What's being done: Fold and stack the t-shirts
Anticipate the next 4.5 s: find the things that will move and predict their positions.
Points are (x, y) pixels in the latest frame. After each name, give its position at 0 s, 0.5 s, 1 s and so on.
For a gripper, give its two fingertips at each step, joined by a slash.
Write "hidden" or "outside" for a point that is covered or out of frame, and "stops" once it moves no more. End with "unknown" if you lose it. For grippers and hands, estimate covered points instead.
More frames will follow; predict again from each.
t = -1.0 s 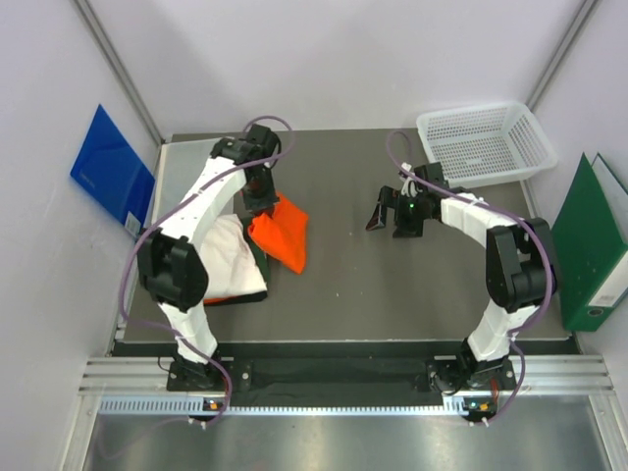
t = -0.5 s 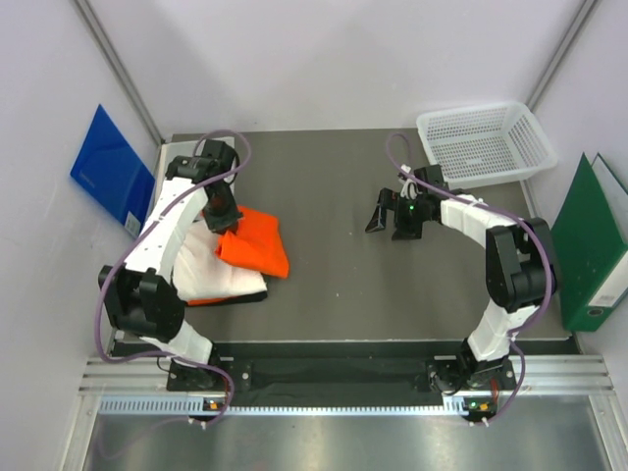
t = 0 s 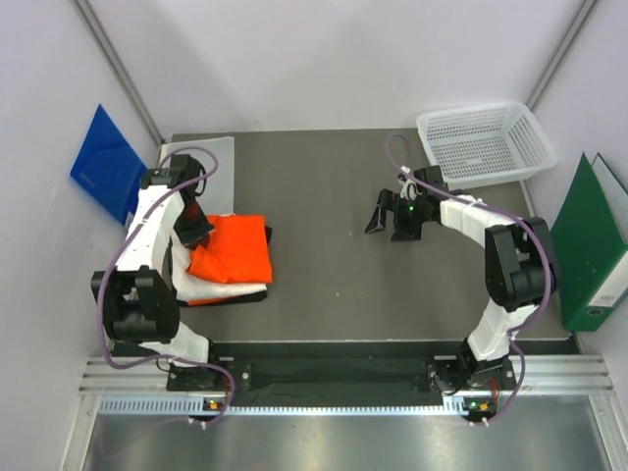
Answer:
orange t-shirt: (233, 249) (222, 251) (218, 253) (218, 253) (218, 253) (203, 256) (184, 259) (165, 261) (153, 264) (149, 266)
stack of folded white and dark t-shirts: (220, 261) (220, 261) (220, 261) (220, 261) (220, 261) (206, 263) (189, 265) (172, 268) (162, 270) (160, 270)
robot's left gripper: (202, 252)/(202, 252) (190, 260)/(192, 259) (159, 219)/(191, 195) (284, 231)/(284, 231) (275, 257)/(275, 257) (251, 273)/(251, 273) (207, 277)/(207, 277) (202, 258)/(233, 247) (271, 210)/(302, 207) (277, 214)/(307, 217)
robot's right gripper: (367, 231)/(391, 238) (366, 234)/(390, 242) (366, 235)/(390, 242) (367, 237)/(391, 244) (367, 238)/(391, 246) (369, 236)/(393, 245) (368, 236)/(392, 244) (369, 236)/(392, 244) (380, 237)/(407, 244) (402, 225)/(434, 228)

